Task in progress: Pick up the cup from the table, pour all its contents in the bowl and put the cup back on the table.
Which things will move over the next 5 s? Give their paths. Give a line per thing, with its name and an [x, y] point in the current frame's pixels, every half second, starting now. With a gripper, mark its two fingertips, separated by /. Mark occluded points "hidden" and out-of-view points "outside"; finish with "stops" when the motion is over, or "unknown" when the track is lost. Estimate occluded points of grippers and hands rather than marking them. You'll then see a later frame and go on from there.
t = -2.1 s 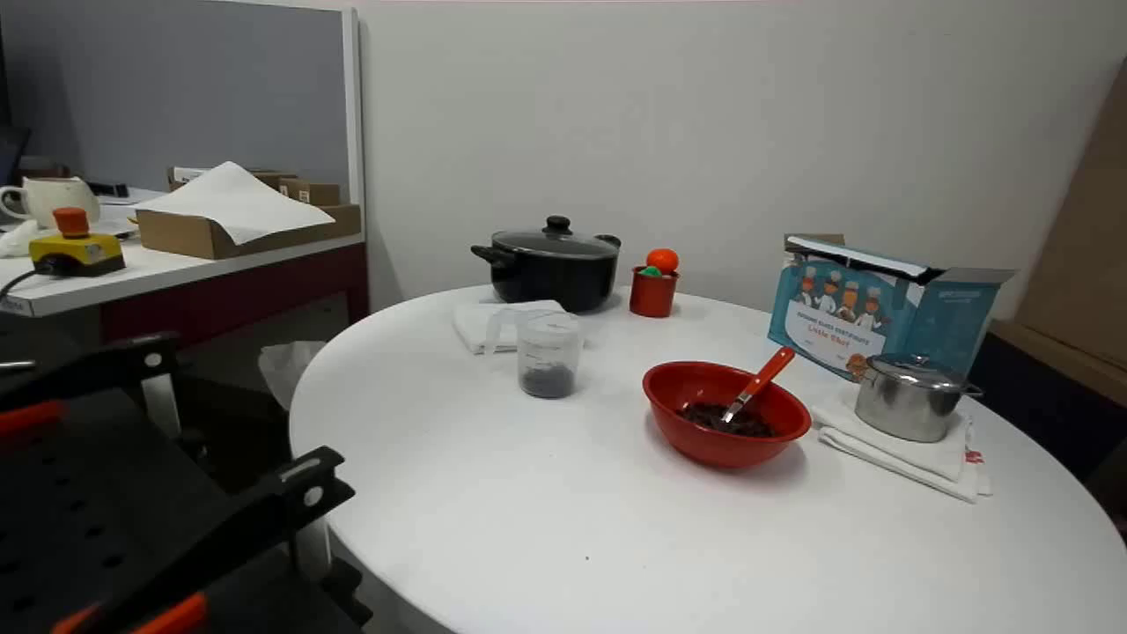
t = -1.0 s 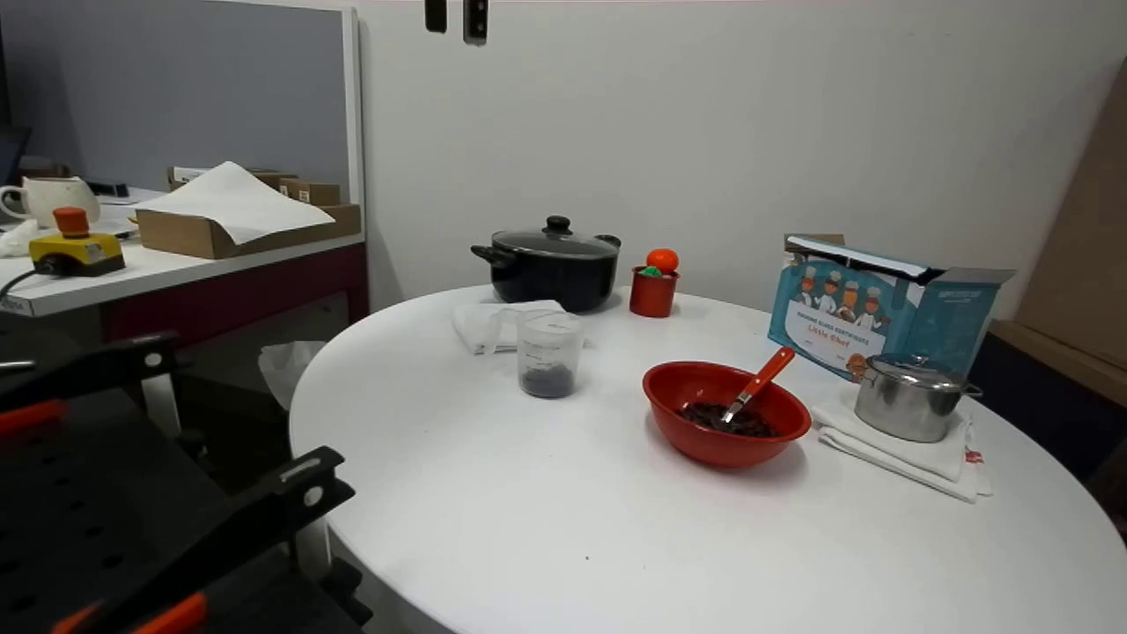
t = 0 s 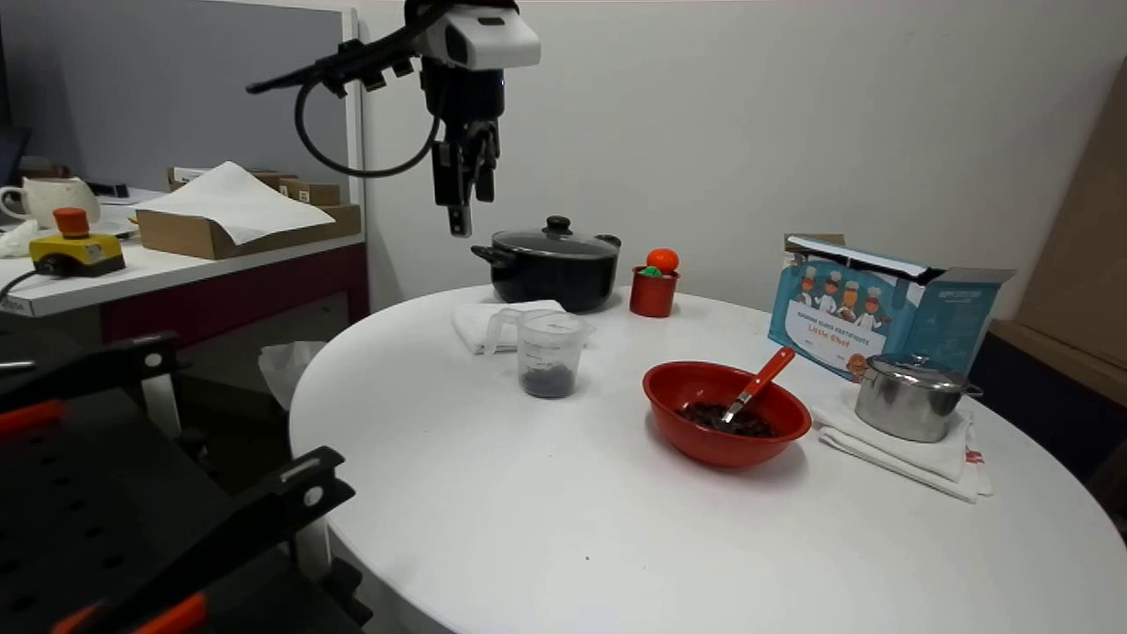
clear plastic measuring cup: [546, 352] [546, 352] [546, 352] [546, 352] [546, 352] [550, 346] [563, 325] [575, 305] [588, 331] [620, 319] [635, 271]
gripper: [463, 233]/[484, 200] [488, 262]/[519, 228] [501, 271]/[531, 237] [485, 314]/[514, 281] [479, 344]/[504, 318] [491, 343]/[499, 334] [516, 286]/[522, 277] [540, 250]/[546, 238] [497, 324]/[506, 311] [552, 309]/[557, 296] [544, 242]/[547, 230]

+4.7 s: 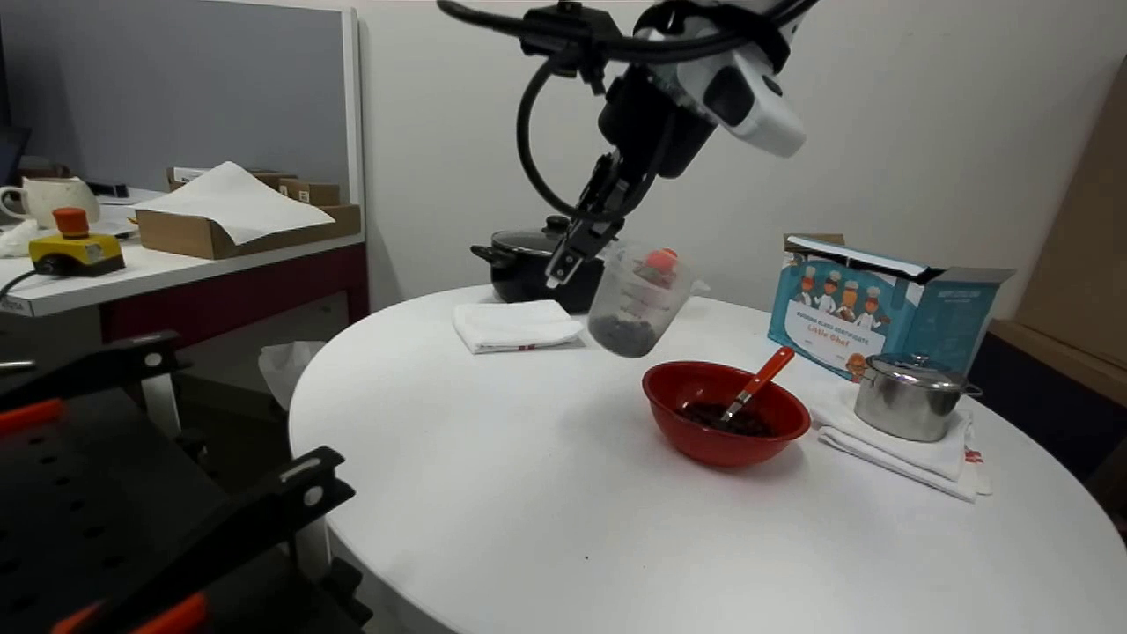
clear plastic measuring cup: [634, 298] [635, 258] [639, 226] [659, 243] [670, 269] [678, 280] [682, 286] [688, 290] [694, 293] [701, 291] [708, 287]
gripper: [554, 282]/[558, 270] [544, 229]/[546, 217] [568, 202]/[569, 190] [597, 219]/[598, 207] [616, 237]/[618, 224] [624, 240]/[630, 226] [626, 246]/[636, 231] [629, 237]/[642, 222] [634, 245]/[649, 230] [637, 232]/[654, 218] [652, 218]/[671, 204]

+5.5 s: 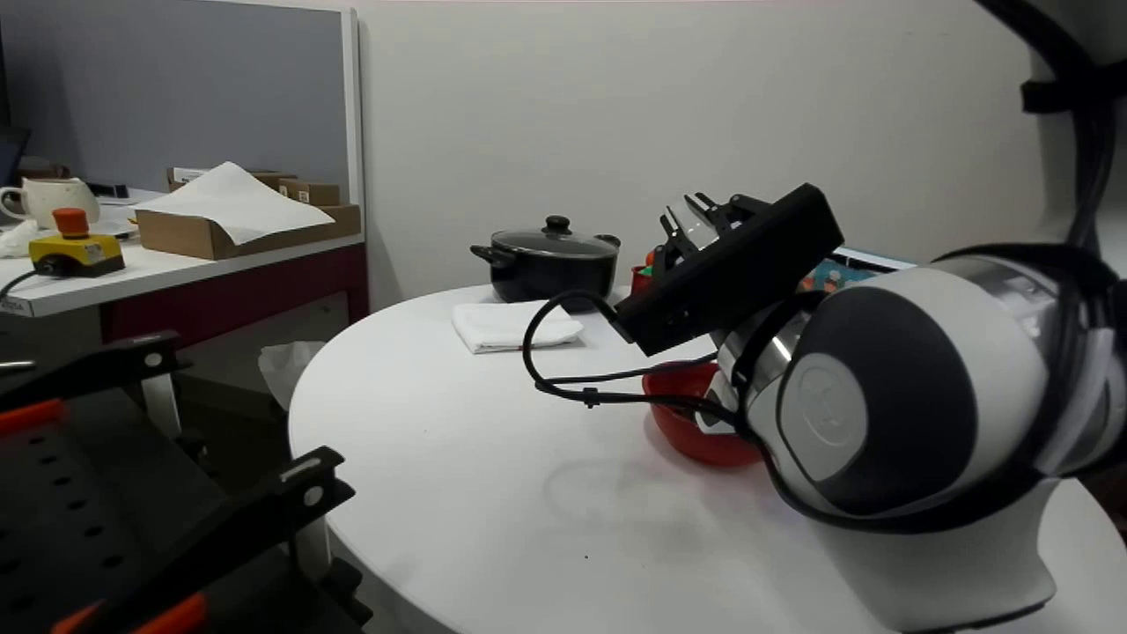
clear plastic measuring cup: [711, 289] [720, 286] [722, 280] [716, 273] [712, 273] [709, 273] [709, 278] [714, 277] [726, 232] [686, 155] [629, 136]
gripper: [659, 216]/[679, 203] [681, 205]/[703, 193] [685, 197]/[708, 185] [677, 177]/[699, 166] [666, 184]/[688, 174] [681, 179]/[703, 168] [675, 192]/[697, 181] [677, 215]/[694, 200] [669, 195]/[680, 178] [631, 115]/[634, 99] [575, 123]/[573, 112]

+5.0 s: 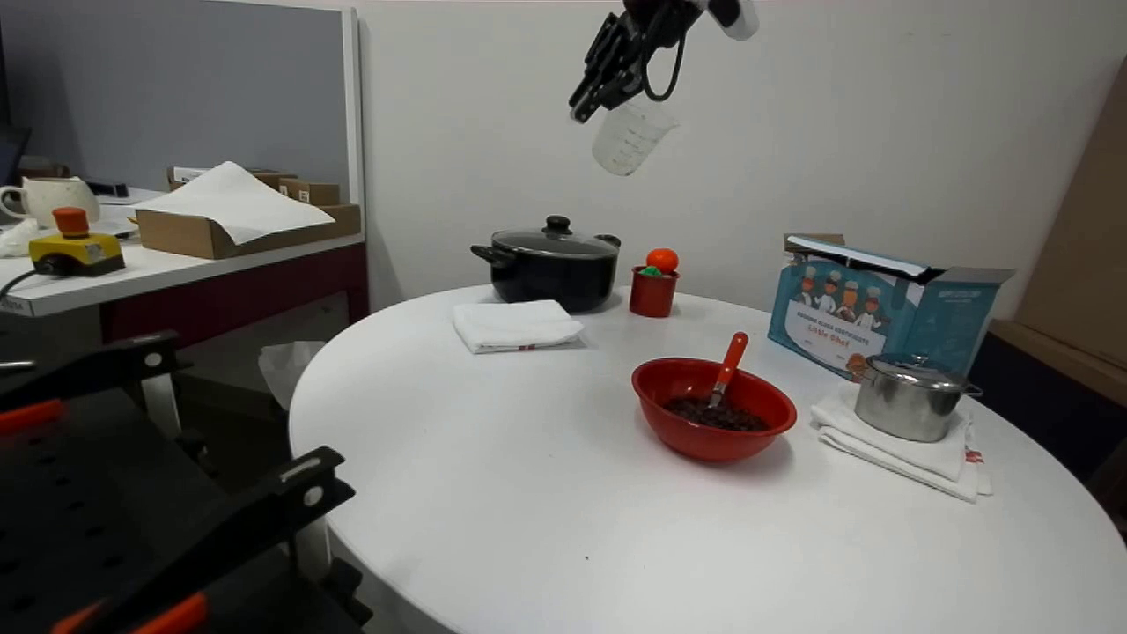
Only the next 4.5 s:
clear plastic measuring cup: [629, 136] [602, 212] [594, 311] [588, 339] stops
gripper: [575, 123]/[573, 112] [553, 201]/[545, 194] [549, 325]/[536, 321] [570, 353]/[556, 351] [534, 363]/[526, 356] [521, 352]/[512, 327] [507, 334]/[490, 291] [530, 286]/[491, 254] [657, 148]/[577, 155] [685, 49]/[595, 69]

